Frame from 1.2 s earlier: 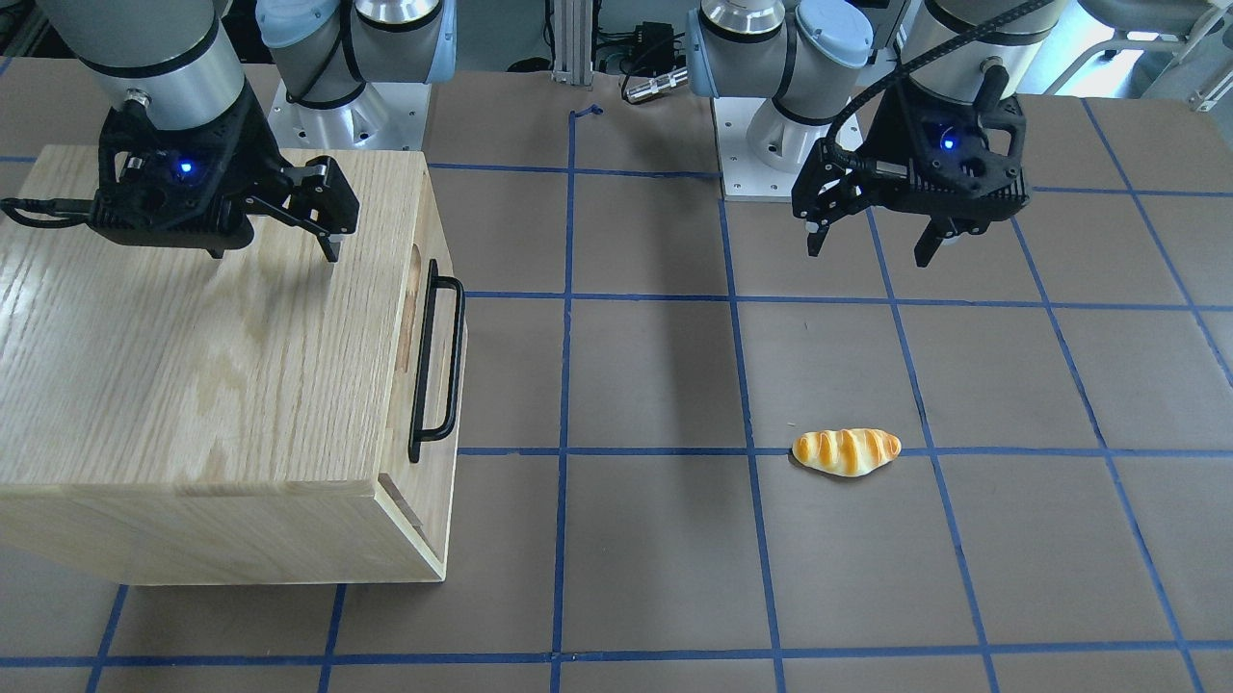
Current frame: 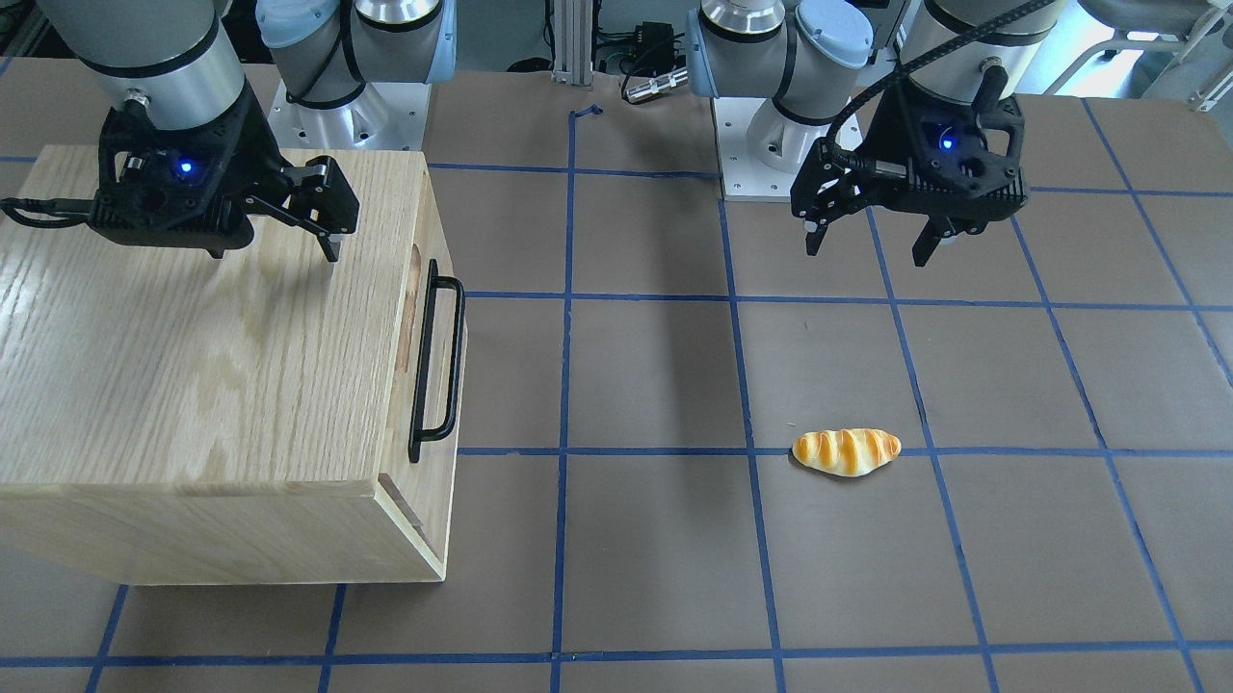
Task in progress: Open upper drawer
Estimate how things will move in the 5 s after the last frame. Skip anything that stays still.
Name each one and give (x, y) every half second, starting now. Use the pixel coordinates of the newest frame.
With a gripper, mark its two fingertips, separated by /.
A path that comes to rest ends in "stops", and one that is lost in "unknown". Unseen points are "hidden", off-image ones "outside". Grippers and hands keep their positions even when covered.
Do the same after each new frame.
wooden upper drawer with black handle: (266, 352) (266, 352) (266, 352) (266, 352) (266, 352) (266, 352) (266, 352) (271, 352) (281, 352) (307, 352) (343, 352)
robot's left gripper: (917, 251)/(816, 245) (905, 259)/(807, 255) (799, 324)/(709, 320) (642, 364)/(556, 355) (552, 362)/(467, 353) (536, 357)/(453, 347) (535, 358)/(453, 349) (539, 360)/(457, 347) (555, 367)/(472, 353) (580, 369)/(497, 355) (613, 372)/(530, 362)

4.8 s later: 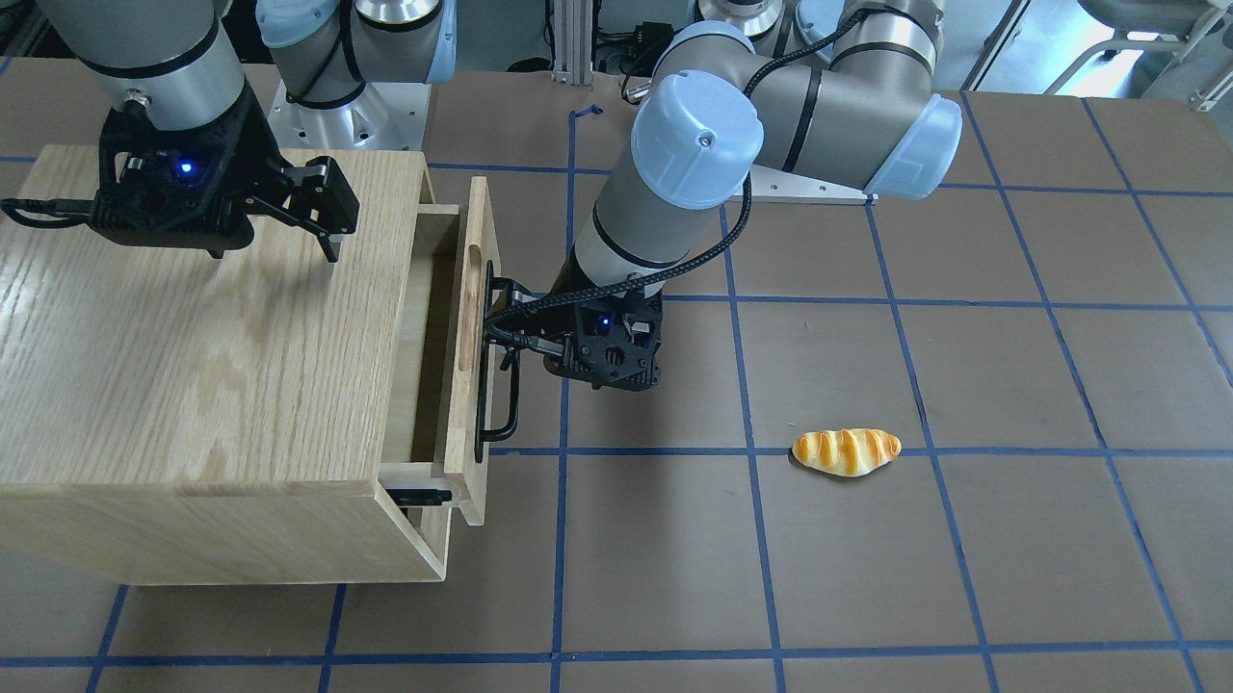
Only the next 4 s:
wooden upper drawer with black handle: (324, 352) (366, 352) (408, 352) (418, 352) stops
robot's left gripper: (598, 371)/(515, 359) (637, 374)/(556, 366) (683, 358)/(602, 351) (699, 351)/(618, 345) (716, 347)/(635, 340) (843, 312)/(757, 309) (919, 260)/(823, 263) (928, 251)/(829, 255) (933, 248)/(832, 253)

